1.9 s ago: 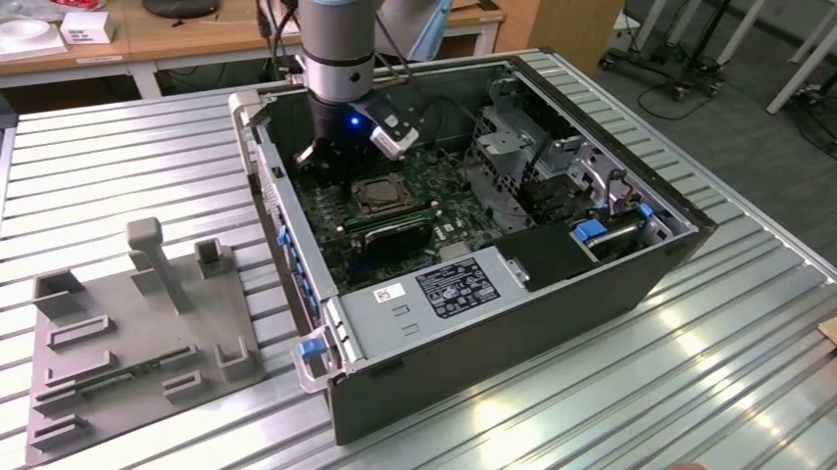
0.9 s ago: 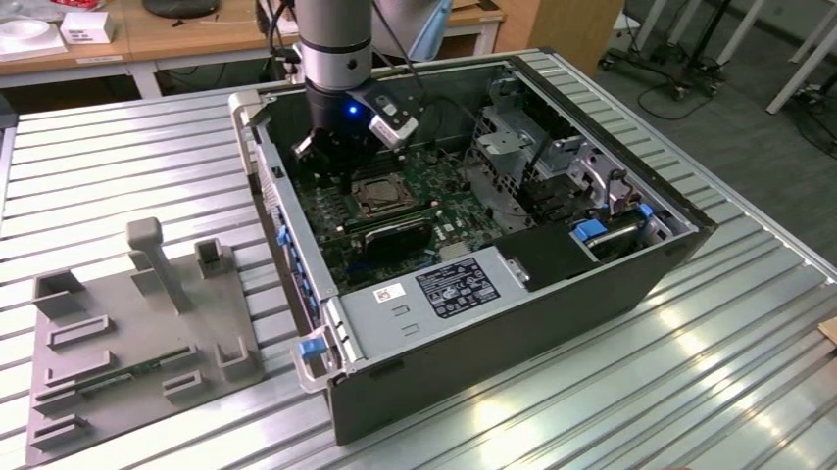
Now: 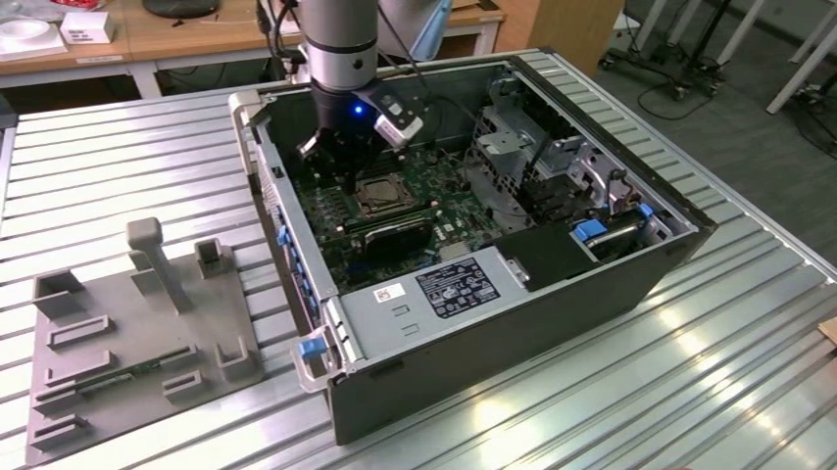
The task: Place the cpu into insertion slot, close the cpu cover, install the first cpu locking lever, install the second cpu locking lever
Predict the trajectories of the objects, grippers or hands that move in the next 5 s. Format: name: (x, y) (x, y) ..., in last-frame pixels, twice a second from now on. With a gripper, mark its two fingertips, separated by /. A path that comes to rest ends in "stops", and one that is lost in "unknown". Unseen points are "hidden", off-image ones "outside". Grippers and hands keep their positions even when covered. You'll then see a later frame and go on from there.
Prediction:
gripper: (350, 193)/(350, 193) (351, 194)/(351, 194) (351, 194)/(351, 195) (357, 193)/(357, 193) (363, 192)/(362, 192) stops

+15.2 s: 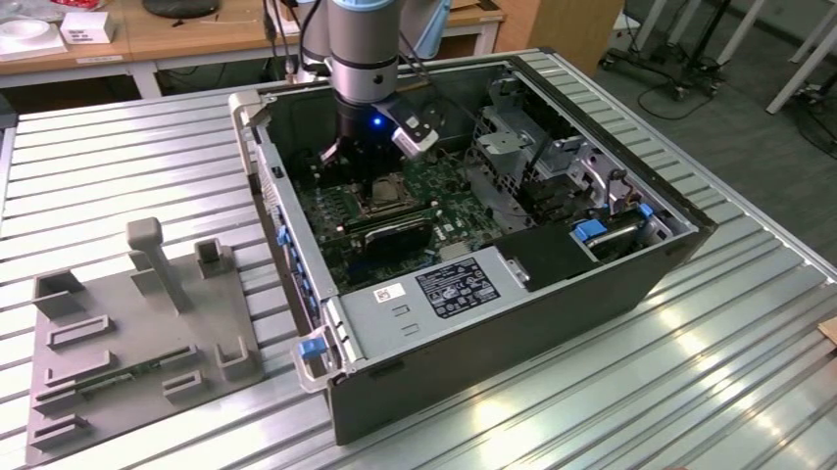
gripper: (367, 198)/(367, 198) (367, 195)/(367, 195) (367, 192)/(367, 192) (367, 192)/(367, 192) (369, 191)/(369, 191) (377, 189)/(377, 189) stops

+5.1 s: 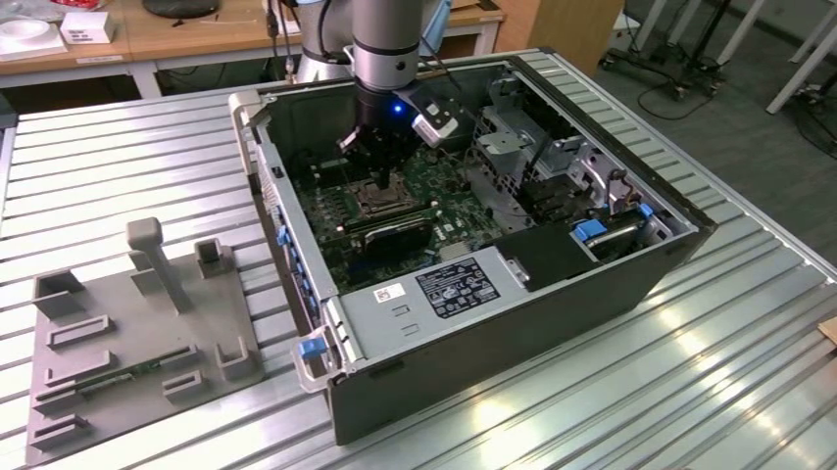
gripper: (383, 187)/(383, 187) (383, 187)/(383, 187) (383, 184)/(383, 184) (383, 178)/(383, 178) (384, 172)/(383, 173) (384, 168)/(384, 168) (384, 166)/(384, 166) (384, 166)/(384, 166) (382, 166)/(382, 166) (377, 168)/(377, 168) (369, 170)/(368, 170)

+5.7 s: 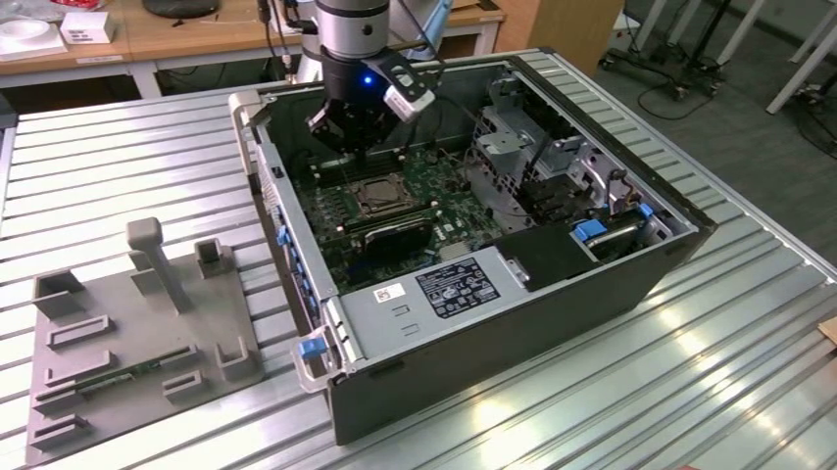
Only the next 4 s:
gripper: (360, 172)/(360, 172) (359, 173)/(358, 173) (350, 175)/(350, 175) (347, 176)/(347, 176) (344, 176)/(343, 177) (342, 176)/(341, 176) (340, 174)/(340, 174) stops

